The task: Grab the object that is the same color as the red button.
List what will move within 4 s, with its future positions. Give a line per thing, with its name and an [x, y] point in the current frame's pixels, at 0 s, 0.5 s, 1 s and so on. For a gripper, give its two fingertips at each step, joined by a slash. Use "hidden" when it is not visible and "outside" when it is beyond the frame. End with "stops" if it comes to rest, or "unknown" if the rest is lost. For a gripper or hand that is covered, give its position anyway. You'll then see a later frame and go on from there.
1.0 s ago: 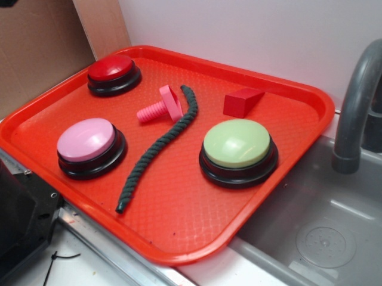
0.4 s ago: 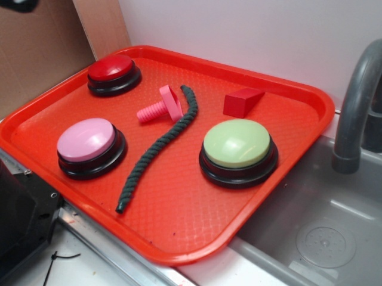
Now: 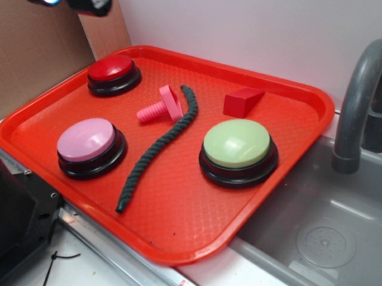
red wedge block: [242, 102] [242, 102] [241, 102] [240, 101] [239, 101] [231, 94] [193, 63] [155, 32] [133, 14]
robot's right gripper: [61, 6]/[101, 12] [140, 32]/[185, 32] [185, 66]/[228, 67] [208, 83]/[251, 87] [216, 95]/[257, 102] [223, 99]/[253, 104] [212, 92]/[239, 101] [156, 28]/[178, 36] [96, 5]/[121, 9]

